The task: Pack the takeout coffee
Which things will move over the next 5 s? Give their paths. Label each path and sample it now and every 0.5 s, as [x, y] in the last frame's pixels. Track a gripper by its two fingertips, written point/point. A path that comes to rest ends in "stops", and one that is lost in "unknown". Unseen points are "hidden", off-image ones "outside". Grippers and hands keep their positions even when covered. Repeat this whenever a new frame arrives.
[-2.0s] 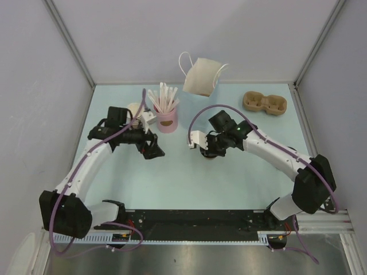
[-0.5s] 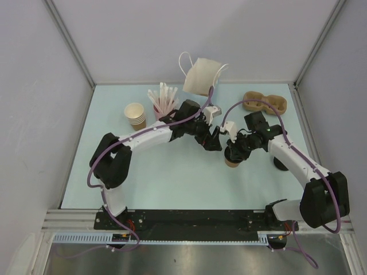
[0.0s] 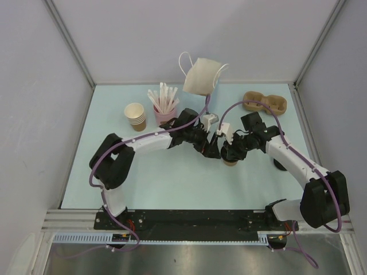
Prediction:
brown coffee cup with black lid: [231, 156] [233, 154] [233, 155] [233, 155] [233, 155] [233, 155] [237, 152] [242, 150] [244, 149] stops
robot's left gripper: [211, 149]/[221, 157] [213, 152]/[223, 156] [217, 148]/[227, 151] [218, 149]/[227, 152] [217, 149]/[226, 151] [216, 144]/[226, 147] [205, 123]/[213, 132] [196, 86]/[208, 101] [200, 90]/[212, 106] [203, 92]/[209, 103] [205, 102]/[206, 103]
robot's right gripper: [227, 157]/[228, 157] [233, 155]/[233, 154] [232, 155]/[232, 155] [232, 155]/[232, 155] [232, 155]/[232, 155] [233, 155]/[233, 155] [236, 154]/[236, 154] [242, 150]/[243, 150] [244, 149]/[245, 149] stops

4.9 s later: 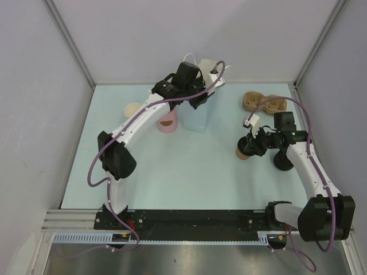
brown coffee cup with black lid: [245, 148] [247, 144] [248, 141] [249, 140] [248, 140] [251, 132] [254, 116] [254, 100] [236, 95] [210, 92] [196, 104]
light blue paper bag: [200, 96] [194, 102] [193, 104] [194, 105] [194, 105] [194, 106] [196, 119] [199, 134] [198, 141] [198, 143] [195, 143]
robot's left gripper: [205, 99]/[206, 102] [203, 108]/[204, 109] [202, 113]/[205, 122] [197, 101]/[205, 121] [198, 108]/[202, 119] [200, 116]/[200, 116] [203, 127]/[203, 127] [205, 148]/[205, 148] [202, 142]/[202, 164] [171, 100]/[184, 123] [160, 94]/[177, 112]
robot's right gripper: [245, 149]/[245, 149] [247, 145]/[247, 145] [248, 141]/[249, 141] [248, 141]/[248, 141] [248, 142]/[248, 142] [250, 139]/[250, 138] [256, 115]/[256, 115] [257, 106]/[257, 105] [244, 106]/[244, 105] [216, 90]/[216, 89] [195, 113]/[195, 113]

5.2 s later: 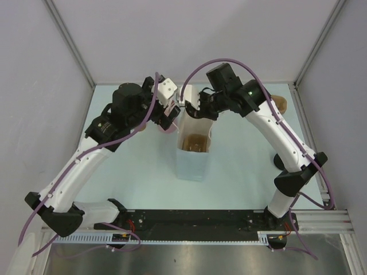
brown coffee cup with black lid: [195, 110] [195, 122] [191, 117] [189, 118] [190, 119] [195, 122] [198, 119] [197, 124] [196, 128] [195, 123] [193, 130]
light blue paper bag: [194, 143] [189, 141] [189, 141] [189, 141] [189, 141] [189, 141] [189, 141] [187, 140] stops
robot's left gripper: [161, 94]/[178, 113] [160, 97]/[177, 114] [157, 95]/[175, 109] [164, 101]/[172, 107] [166, 103]/[172, 107] [169, 105]/[173, 107] [165, 100]/[173, 106] [168, 103]/[168, 103] [166, 102]/[166, 102] stops
robot's right gripper: [197, 116]/[197, 115] [199, 126]/[199, 125] [189, 118]/[189, 118] [189, 121]/[189, 121] [188, 121]/[188, 121] [193, 123]/[193, 122] [199, 119]/[199, 118] [194, 126]/[194, 126] [194, 128]/[195, 127] [192, 123]/[192, 123] [190, 128]/[190, 128]

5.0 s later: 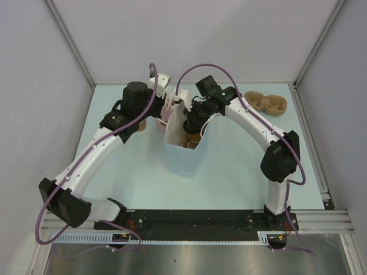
light blue paper bag: [186, 139] [187, 139] [186, 139] [186, 139] [186, 139] [186, 138] [186, 138] [186, 138] [190, 134] [195, 129] [196, 127]
brown cardboard cup carrier: [188, 147] [188, 147] [188, 147] [188, 147] [188, 147] [188, 147] [188, 147] [188, 147] hidden [198, 136] [196, 135]
robot's left gripper: [163, 102]/[163, 102] [164, 102]/[164, 102] [164, 102]/[164, 102] [161, 103]/[161, 103] [152, 104]/[152, 104] [152, 103]/[152, 103] [152, 104]/[152, 104] [152, 102]/[152, 102] [153, 103]/[155, 103] [150, 101]/[163, 105] [151, 99]/[169, 107]
robot's right gripper: [190, 128]/[190, 128] [191, 132]/[191, 132] [190, 135]/[190, 135] [190, 135]/[190, 135] [190, 135]/[190, 135] [189, 135]/[190, 135] [189, 136]/[189, 136] [189, 136]/[189, 136] [192, 137]/[196, 126] [188, 133]/[193, 116] [191, 128]/[196, 111]

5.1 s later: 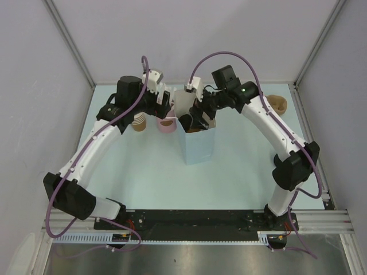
white wrapped straw: hidden [160, 104] [160, 104] [160, 104] [160, 104] [160, 104] [160, 103] [159, 98] [156, 81] [153, 66] [179, 89]
robot's left gripper: [152, 99]/[170, 108] [150, 77]/[169, 90] [127, 87]/[146, 93] [145, 93]/[157, 98] [159, 98]/[168, 103] [159, 98]/[164, 100] [161, 99]/[162, 99] [158, 89]/[159, 90] [149, 73]/[150, 73] [146, 61]/[147, 61] [183, 82]/[183, 83]
robot's right gripper: [192, 127]/[197, 109] [219, 105]/[230, 86] [241, 102]/[258, 89] [241, 103]/[258, 91] [239, 105]/[256, 93] stops

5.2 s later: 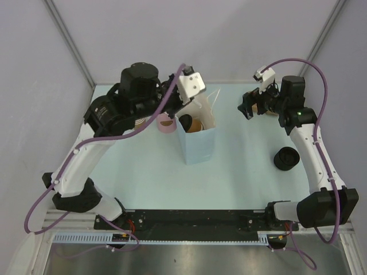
light blue paper bag: [196, 127] [196, 127] [196, 127] [197, 128] [196, 129] [196, 129] [196, 129] [196, 129] [196, 130] [194, 132] [192, 134]
robot's left gripper: [193, 96]/[193, 97] [196, 114]/[196, 115] [200, 124]/[200, 124] [205, 126]/[207, 133] [207, 111]/[213, 128] [202, 109]/[209, 127] [208, 123]/[211, 142] [212, 133]/[214, 141] [211, 139]/[211, 139] [203, 143]/[203, 143] [199, 137]/[200, 152]
robot's right gripper: [239, 107]/[256, 95] [239, 107]/[255, 96] [239, 107]/[255, 96] [238, 108]/[255, 96] [236, 109]/[252, 97] [234, 110]/[248, 98] [232, 111]/[247, 98] stops

